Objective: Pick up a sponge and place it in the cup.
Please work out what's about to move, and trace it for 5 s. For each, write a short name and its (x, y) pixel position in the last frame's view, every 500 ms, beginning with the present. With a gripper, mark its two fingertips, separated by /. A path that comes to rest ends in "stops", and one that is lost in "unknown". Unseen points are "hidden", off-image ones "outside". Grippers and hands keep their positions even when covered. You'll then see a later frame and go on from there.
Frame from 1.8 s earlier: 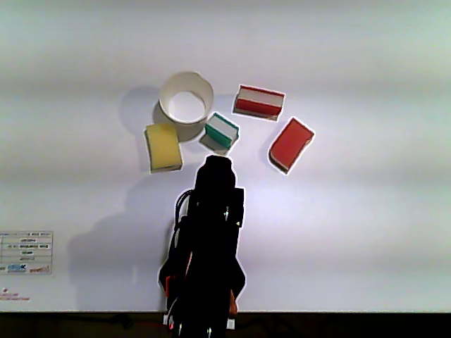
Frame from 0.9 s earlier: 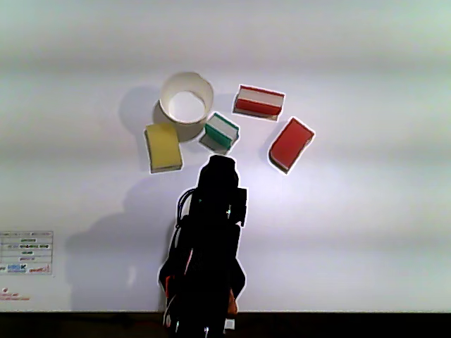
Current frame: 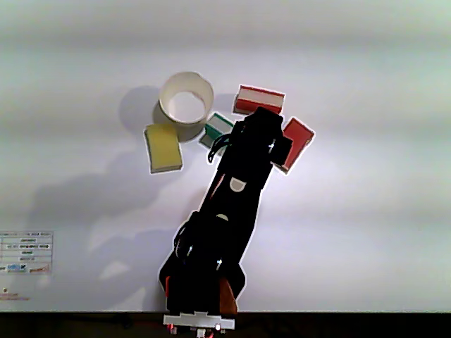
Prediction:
red and white sponge: (259, 101) (259, 101) (259, 101) hidden hidden hidden hidden hidden (226, 66) (202, 78) (190, 86)
black robot gripper: (262, 127)/(260, 134) (272, 102)/(266, 117) (276, 83)/(267, 109) (269, 81)/(259, 114) (266, 83)/(256, 115) (264, 91)/(258, 111) (262, 90)/(257, 108) (256, 80)/(252, 96) (228, 56)/(225, 75) (202, 68)/(202, 87) (190, 74)/(192, 95)

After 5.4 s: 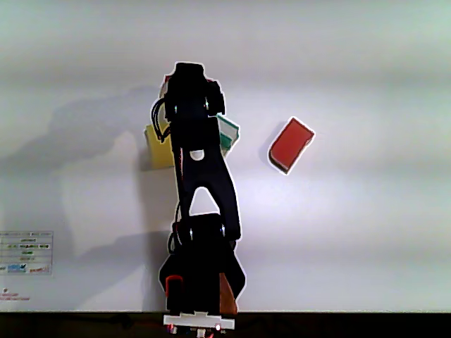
black robot gripper: (189, 75)/(191, 99) (192, 72)/(194, 98) (195, 68)/(197, 97) (201, 79)/(202, 105) (209, 113)/(209, 131) (211, 145)/(211, 156) (212, 161)/(212, 169) (214, 169)/(213, 175) stops

